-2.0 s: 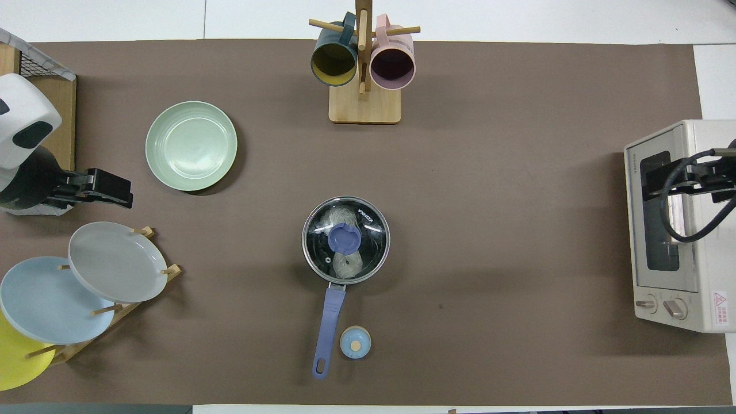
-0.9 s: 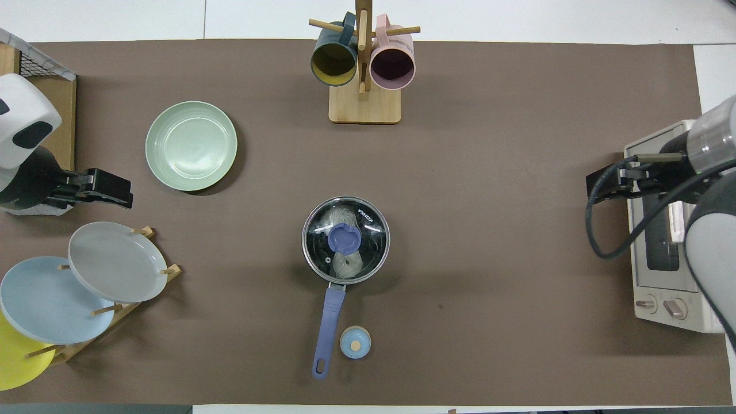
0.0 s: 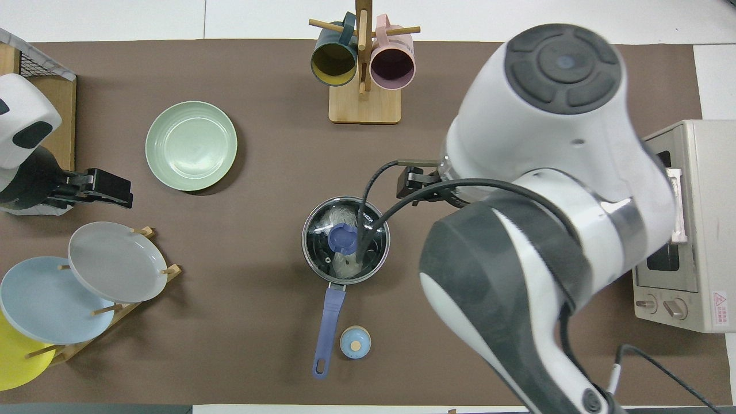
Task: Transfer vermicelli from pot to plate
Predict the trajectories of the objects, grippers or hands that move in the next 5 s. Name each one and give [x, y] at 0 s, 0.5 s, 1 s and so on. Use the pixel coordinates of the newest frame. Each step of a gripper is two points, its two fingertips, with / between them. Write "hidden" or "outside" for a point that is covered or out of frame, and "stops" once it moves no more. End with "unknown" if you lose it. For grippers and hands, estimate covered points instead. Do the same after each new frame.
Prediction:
glass lid with blue knob: [346, 239] [346, 239] [346, 239] hidden hidden hidden hidden hidden [363, 222] [421, 193] [489, 168]
robot's left gripper: [125, 199]/[63, 201] [125, 199]/[63, 201] [125, 199]/[63, 201] [125, 199]/[63, 201] [125, 199]/[63, 201] [125, 199]/[63, 201] [125, 199]/[63, 201] [125, 199]/[63, 201] [125, 196]/[63, 198] [173, 190]/[113, 188] [311, 206]/[261, 200]
robot's right gripper: [476, 204]/[418, 198] [390, 221]/[337, 211] [363, 239]/[314, 229] [368, 243]/[322, 236] [363, 251]/[321, 245] [362, 246]/[321, 240] [359, 245]/[325, 240] [359, 244]/[327, 240] [371, 233]/[337, 229] [446, 189]/[411, 191] [528, 160]/[495, 167]

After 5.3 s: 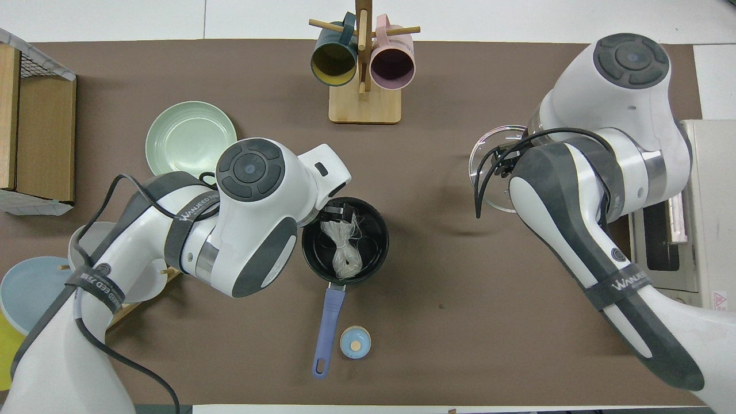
glass lid with blue knob: [511, 169] [518, 180] [515, 190] [515, 195] stops
white vermicelli bundle: [343, 241] [343, 241] [343, 241] [343, 241] [346, 245] [338, 245] [283, 211] [228, 172] [186, 141] [188, 146] [189, 147]
robot's left gripper: [335, 214]/[291, 208] [353, 226]/[310, 221] [365, 241]/[322, 238] [370, 242]/[328, 239] [358, 241]/[339, 240] [335, 232]/[331, 232] [283, 202]/[278, 202] [173, 148]/[168, 148] [165, 127]/[161, 128] [174, 133]/[170, 133] [178, 135]/[169, 135]
robot's right gripper: [535, 165]/[503, 172] [539, 178]/[510, 185] [534, 187]/[506, 194] [537, 191]/[504, 199] [561, 182]/[518, 192] [613, 172]/[560, 181] [664, 194]/[600, 201] [686, 188]/[623, 189] [680, 189]/[616, 189] [687, 190]/[622, 190] [686, 190]/[622, 189]

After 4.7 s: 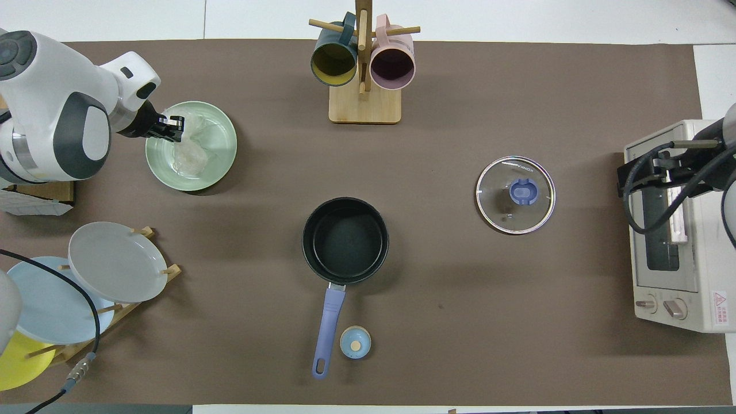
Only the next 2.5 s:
robot's left gripper: [175, 135]/[171, 135] [177, 129]/[153, 128] [130, 137]/[74, 139] [120, 182]/[60, 185] [113, 192]/[48, 193] [114, 188]/[49, 190]
robot's right gripper: [687, 190]/[622, 190] [697, 191]/[633, 188] stops

